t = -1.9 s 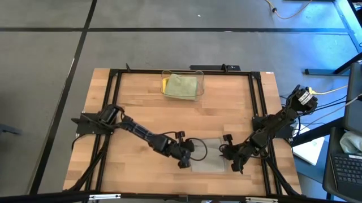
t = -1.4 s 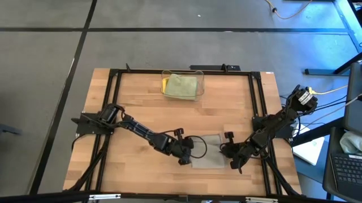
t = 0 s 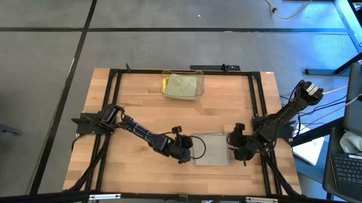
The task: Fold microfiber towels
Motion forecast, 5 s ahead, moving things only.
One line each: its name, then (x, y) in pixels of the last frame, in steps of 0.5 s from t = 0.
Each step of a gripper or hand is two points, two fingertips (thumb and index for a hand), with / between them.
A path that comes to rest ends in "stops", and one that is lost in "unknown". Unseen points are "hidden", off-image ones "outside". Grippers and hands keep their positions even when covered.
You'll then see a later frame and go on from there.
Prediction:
grey microfiber towel: (210, 149) (210, 149) (210, 149) (210, 149) (210, 149) (210, 149) (209, 149) (209, 150) (207, 152) (208, 154) (209, 157)
robot's left gripper: (190, 139)/(191, 141) (197, 157)/(197, 159) (199, 158)/(199, 160) (200, 162)/(199, 164) (188, 145)/(188, 147) (175, 144)/(175, 145) (179, 144)/(179, 146) (179, 144)/(179, 145) (182, 148)/(182, 149) (187, 162)/(186, 163) (186, 164)/(185, 166)
robot's right gripper: (228, 148)/(228, 136) (230, 157)/(227, 144) (222, 164)/(219, 151) (220, 171)/(217, 159) (202, 164)/(202, 152) (195, 169)/(196, 157) (195, 162)/(197, 153) (196, 157)/(196, 156) (196, 169)/(196, 169) (201, 175)/(200, 174) (204, 174)/(203, 173)

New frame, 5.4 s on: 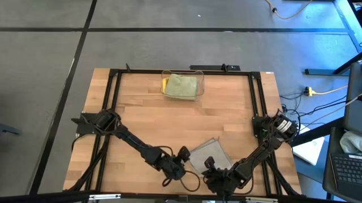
grey microfiber towel: (210, 159) (211, 159) (211, 159) (212, 158) (216, 158) (214, 143) (206, 129) (203, 131) (203, 147) (203, 143) (203, 133)
robot's left gripper: (189, 159)/(184, 165) (194, 158)/(188, 163) (196, 152)/(190, 157) (193, 155)/(191, 156) (206, 153)/(206, 153) (202, 131)/(202, 131) (192, 116)/(192, 116) (190, 120)/(190, 120) (191, 139)/(191, 139) (189, 129)/(189, 129) (192, 120)/(192, 120)
robot's right gripper: (203, 175)/(203, 174) (201, 175)/(200, 174) (201, 173)/(200, 172) (204, 172)/(204, 171) (213, 174)/(213, 173) (214, 149)/(214, 148) (211, 123)/(211, 123) (212, 124)/(212, 123) (211, 144)/(212, 143) (213, 131)/(214, 130) (214, 122)/(215, 122)

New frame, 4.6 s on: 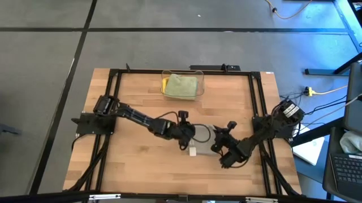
grey microfiber towel: (203, 140) (203, 131) (203, 137) (204, 147) (204, 151) (204, 154) (205, 158) (207, 161) (208, 163) stops
robot's left gripper: (192, 127)/(192, 127) (192, 117)/(192, 117) (191, 126)/(191, 126) (193, 135)/(193, 135) (193, 137)/(193, 137) (192, 141)/(192, 141) (193, 155)/(193, 155) (193, 162)/(193, 162) (192, 170)/(192, 171) (190, 165)/(189, 170) (191, 163)/(190, 168)
robot's right gripper: (214, 127)/(215, 127) (214, 119)/(214, 119) (212, 126)/(212, 125) (214, 137)/(214, 136) (211, 141)/(211, 141) (208, 154)/(208, 153) (211, 162)/(211, 161) (215, 167)/(215, 167) (218, 173)/(217, 171) (220, 176)/(217, 169) (224, 182)/(221, 174)

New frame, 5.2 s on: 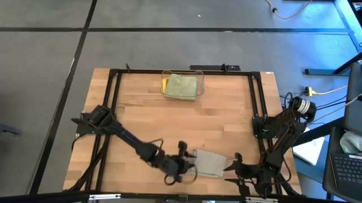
grey microfiber towel: (208, 164) (208, 164) (208, 164) (208, 164) (206, 166) (202, 171) (198, 167) (197, 138) (194, 112) (190, 101) (186, 89)
robot's left gripper: (195, 158)/(194, 165) (203, 158)/(201, 165) (199, 161)/(198, 169) (196, 158)/(195, 165) (196, 159)/(195, 166) (196, 159)/(195, 167) (196, 159)/(195, 166) (191, 153)/(191, 161) (187, 148)/(188, 156) (185, 146)/(187, 153) (184, 141)/(186, 148)
robot's right gripper: (225, 181)/(224, 172) (226, 164)/(227, 155) (221, 149)/(222, 142) (220, 158)/(220, 152) (215, 166)/(214, 160) (211, 175)/(211, 168) (208, 171)/(207, 169) (211, 150)/(211, 149) (195, 112)/(195, 111) (181, 88)/(180, 87) (189, 78)/(189, 77)

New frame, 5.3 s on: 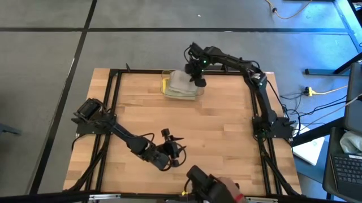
human hand: (215, 187)/(217, 179) (215, 190)/(218, 182) (211, 191)/(211, 183) (204, 189)/(201, 180) (198, 187)/(193, 179) (209, 191)/(205, 183) (219, 202)/(226, 198) (218, 197)/(225, 187) outside outside outside
robot's left gripper: (184, 139)/(186, 146) (184, 138)/(186, 144) (183, 138)/(185, 144) (183, 138)/(185, 145) (183, 138)/(185, 145) (186, 129)/(188, 136) (175, 97)/(177, 104) (172, 90)/(175, 97) (157, 87)/(159, 91) (156, 93)/(157, 96) (148, 94)/(149, 97)
robot's right gripper: (190, 81)/(190, 80) (192, 82)/(192, 79) (192, 81)/(190, 75) (181, 77)/(180, 73) (181, 82)/(181, 82) (179, 73)/(179, 73) (196, 80)/(196, 80) (194, 72)/(193, 72) (199, 65)/(199, 65) (218, 69)/(218, 69) (221, 89)/(221, 89)

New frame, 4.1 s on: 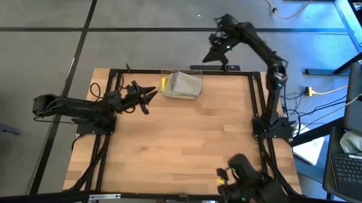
robot's left gripper: (156, 88)/(158, 91) (153, 92)/(154, 96) (148, 94)/(149, 97) (148, 97)/(149, 100) (143, 102)/(144, 105) stops
robot's right gripper: (202, 63)/(202, 63) (221, 72)/(221, 71) (221, 91)/(221, 91) (220, 103)/(220, 103) (218, 111)/(218, 111) (218, 113)/(218, 112) stops

